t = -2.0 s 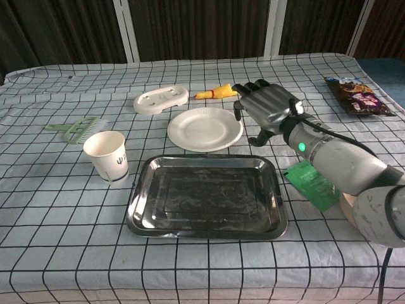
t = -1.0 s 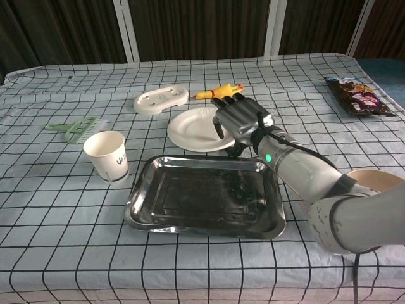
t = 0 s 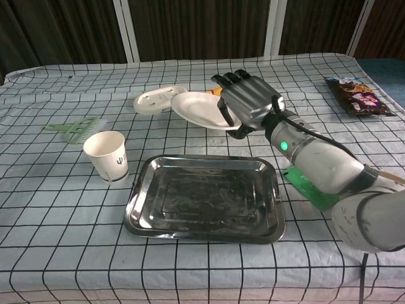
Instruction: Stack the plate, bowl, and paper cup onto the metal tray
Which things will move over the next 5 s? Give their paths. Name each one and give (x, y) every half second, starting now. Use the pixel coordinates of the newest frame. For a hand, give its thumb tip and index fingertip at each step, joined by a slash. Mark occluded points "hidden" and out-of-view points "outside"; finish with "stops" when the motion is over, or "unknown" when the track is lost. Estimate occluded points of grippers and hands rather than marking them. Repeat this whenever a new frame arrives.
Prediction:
white paper plate: (208, 111) (191, 136) (189, 192) (200, 193) (213, 193) (207, 193) (202, 196) stops
beige bowl: (380, 204) (380, 204) (380, 204) (380, 204) (380, 204) (380, 204) (380, 204) (380, 204) (380, 204) (380, 204) (368, 186)
right robot hand: (228, 131)/(232, 125) (220, 158)/(224, 151) (232, 214)/(232, 204) (243, 212)/(243, 202) (251, 212)/(196, 167) (241, 217)/(184, 165) (238, 234)/(180, 169) (290, 210)/(235, 144) (404, 212)/(377, 170) (404, 228)/(400, 208) (399, 207)/(391, 190)

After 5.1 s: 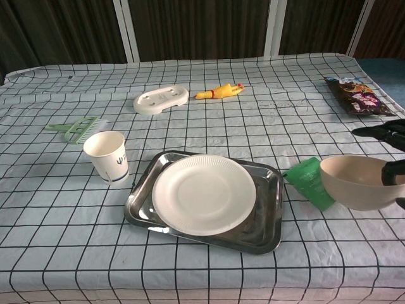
beige bowl: (364, 182) (288, 141) (228, 149) (201, 172) (208, 173) stops
white paper cup: (108, 157) (108, 157) (108, 157) (108, 157) (108, 157) (108, 157) (108, 157) (108, 157) (110, 153) (127, 135) (156, 133)
left robot hand: outside outside outside outside outside outside (41, 173)/(69, 125) (92, 165)/(107, 136) (100, 162)/(102, 150) (114, 152)/(116, 143) (142, 150)/(144, 140)
right robot hand: (397, 201)/(388, 184) (316, 161)/(309, 145) (252, 166)/(243, 153) (222, 187)/(211, 177) (240, 201)/(201, 165) (332, 170)/(289, 106) outside outside outside outside outside

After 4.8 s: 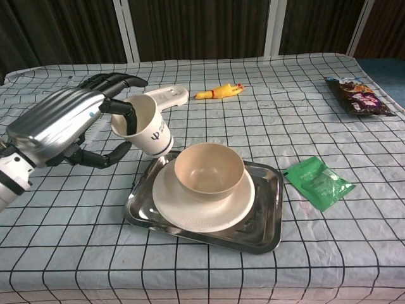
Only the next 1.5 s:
white paper cup: (144, 125) (174, 144) (199, 158) (210, 163)
left robot hand: (129, 144)/(131, 133) (161, 160)/(163, 150) (183, 174)/(191, 149) (189, 179)/(202, 131)

